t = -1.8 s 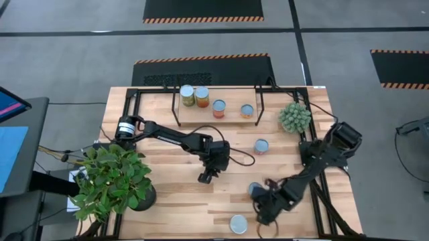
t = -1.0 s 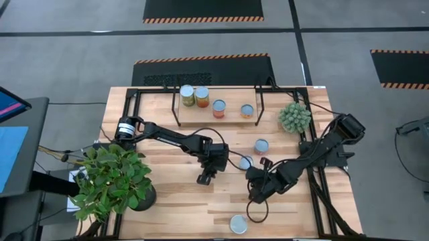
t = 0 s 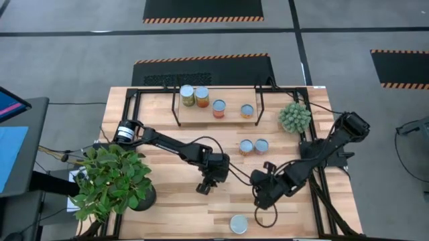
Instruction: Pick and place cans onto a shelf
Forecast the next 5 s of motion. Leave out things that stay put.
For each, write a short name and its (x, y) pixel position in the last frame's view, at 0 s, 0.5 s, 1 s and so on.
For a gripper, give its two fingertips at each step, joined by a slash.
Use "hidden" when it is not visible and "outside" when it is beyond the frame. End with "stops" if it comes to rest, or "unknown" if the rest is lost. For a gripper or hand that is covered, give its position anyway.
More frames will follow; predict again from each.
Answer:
teal can with silver lid: (238, 224) (238, 224) (238, 224) (238, 224) (238, 224) (235, 208) (232, 192) (232, 187) (227, 161) stops
robot's left gripper: (219, 180)/(217, 184) (221, 184)/(219, 188) (194, 168)/(193, 172) (194, 162)/(193, 166) (195, 159)/(194, 163) (192, 159)/(191, 163) (192, 160)/(191, 164) (192, 161)/(191, 165) (194, 157)/(193, 161) (191, 155)/(190, 159) (177, 152)/(177, 156)
robot's right gripper: (256, 194)/(257, 190) (257, 212)/(257, 208) (256, 206)/(257, 202) (248, 230)/(247, 225) outside (237, 228)/(237, 226) (238, 227)/(238, 225) (232, 194)/(233, 193) (244, 166)/(244, 165) (257, 153)/(257, 152) (261, 124)/(262, 123)

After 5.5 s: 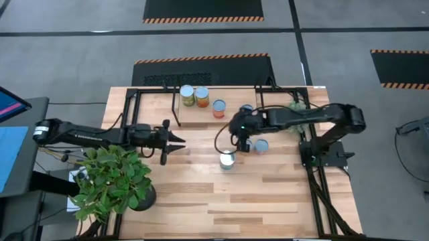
teal can with silver lid: (227, 161) (227, 161) (227, 161) (227, 161) (227, 161) (227, 161) (225, 161) (221, 159) (212, 143) (203, 127) (195, 118)
robot's right gripper: (232, 133)/(232, 132) (224, 137)/(224, 135) (223, 138)/(224, 134) (225, 146)/(225, 141) (225, 151)/(225, 146) (227, 154)/(227, 149) (226, 155)/(227, 151) (223, 148)/(223, 148) (211, 133)/(211, 132) (205, 112)/(205, 112) (196, 107)/(196, 107)

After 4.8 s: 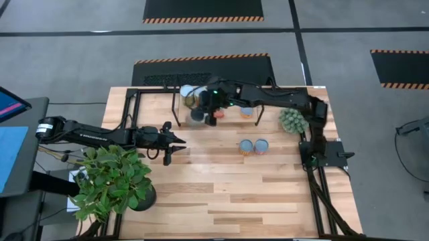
robot's right gripper: (197, 107)/(197, 107) (193, 107)/(193, 107) (197, 104)/(197, 104) (200, 103)/(200, 103) (200, 103)/(200, 102) (199, 106)/(199, 105) (197, 125)/(197, 124) (201, 123)/(201, 122) (200, 123)/(200, 122) (200, 117)/(200, 116) (199, 117)/(199, 116)

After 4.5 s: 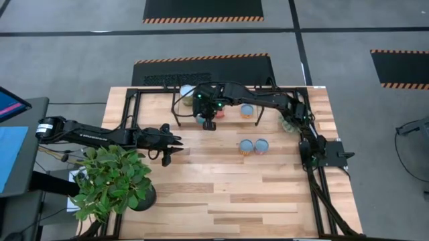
robot's left gripper: (183, 145)/(183, 149) (183, 145)/(183, 149) (183, 145)/(183, 149) (184, 131)/(186, 135) (190, 121)/(192, 125) (194, 115)/(196, 119) (194, 115)/(196, 118) (200, 123)/(202, 127) (200, 119)/(202, 122) (201, 116)/(203, 119) (203, 114)/(205, 117)
robot's right gripper: (200, 117)/(200, 116) (199, 117)/(199, 116) (203, 117)/(203, 117) (237, 119)/(237, 118) (243, 116)/(243, 115) (255, 108)/(255, 106) (258, 106)/(258, 105) stops

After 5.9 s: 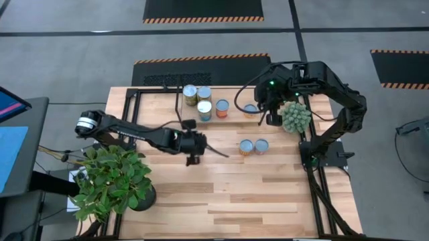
orange patterned can: (246, 148) (246, 148) (246, 148) (246, 148) (244, 149) (237, 151) (226, 151) (216, 151) (208, 148) (205, 140) (203, 137)
robot's left gripper: (202, 137)/(202, 141) (187, 144)/(187, 148) (185, 141)/(186, 145) (184, 141)/(185, 145) (184, 141)/(185, 145) (184, 141)/(185, 145) (185, 141)/(186, 145) (203, 151)/(203, 155) (206, 158)/(207, 162) (199, 144)/(199, 148) (197, 138)/(198, 141)
robot's right gripper: (258, 107)/(258, 106) (259, 133)/(259, 132) (246, 142)/(246, 140) (243, 141)/(242, 139) (242, 143)/(242, 140) (242, 145)/(242, 141) (229, 150)/(228, 145) (226, 144)/(226, 139) stops

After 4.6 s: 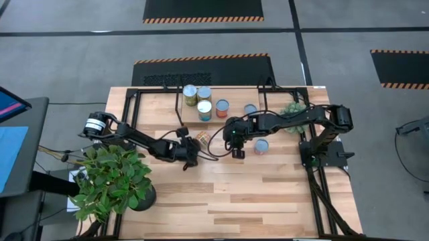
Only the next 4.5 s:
orange patterned can: (204, 139) (202, 137) (202, 137) (202, 137) (202, 137) (202, 137) (203, 138) (203, 139) (209, 133) (219, 123)
robot's right gripper: (227, 145)/(227, 140) (222, 143)/(222, 138) (214, 140)/(215, 135) (210, 138)/(211, 134) (207, 139)/(208, 135) (205, 142)/(206, 138) (204, 144)/(205, 142) (205, 144)/(205, 144) (209, 142)/(209, 142) (222, 134)/(222, 134)

